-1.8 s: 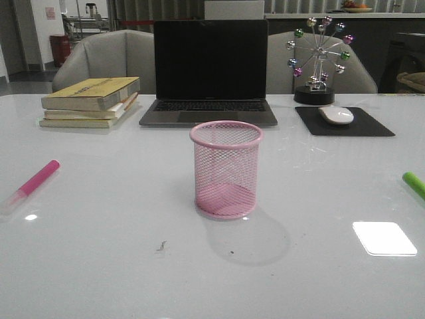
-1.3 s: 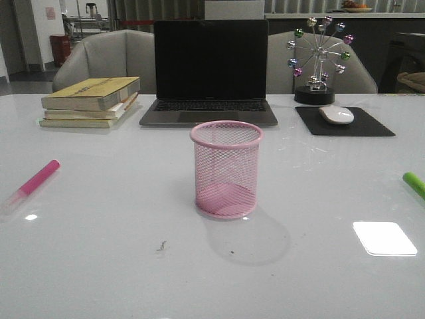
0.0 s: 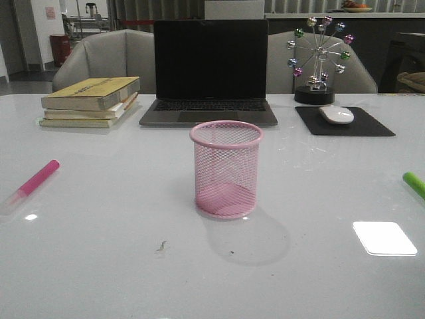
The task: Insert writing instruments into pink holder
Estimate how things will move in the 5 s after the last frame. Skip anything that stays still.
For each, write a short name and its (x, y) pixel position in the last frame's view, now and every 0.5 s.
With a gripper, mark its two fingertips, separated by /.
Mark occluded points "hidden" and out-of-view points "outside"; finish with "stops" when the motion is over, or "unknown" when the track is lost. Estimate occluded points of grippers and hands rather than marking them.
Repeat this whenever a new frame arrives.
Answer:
green highlighter pen: (420, 188) (420, 188) (420, 188) (420, 188) (422, 190) (394, 150) (346, 81) (301, 94) (256, 127) (220, 154) (220, 154)
robot's right gripper: outside outside outside (399, 182)/outside (403, 188)/outside (409, 184)/outside (336, 46)/(357, 45) (224, 16)/(244, 14) (210, 93)/(232, 88) (264, 61)/(293, 56) outside

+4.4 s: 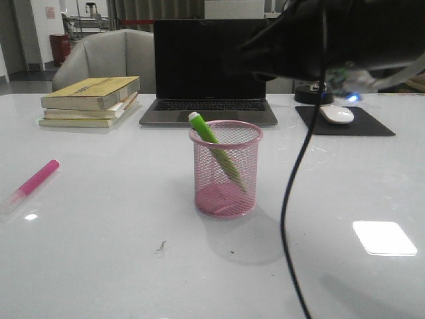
pink highlighter pen: (30, 187) (30, 187) (30, 187) (30, 187) (30, 187) (29, 187) (23, 188) (59, 104) (171, 39) (238, 90) (238, 157)
robot's left gripper: outside outside outside (16, 148)/(59, 152) (31, 165)/(71, 169) (37, 169)/(60, 171) (41, 170)/(54, 171) (75, 72)/(88, 74) outside (258, 63)/(273, 65) (249, 81)/(282, 88)
robot's right gripper: (239, 55)/(267, 50) outside outside stops

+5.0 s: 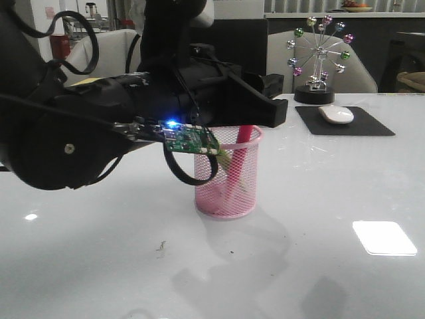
robot's left gripper: (249, 80)/(282, 87) (197, 52)/(232, 62) outside outside outside outside outside outside outside stops

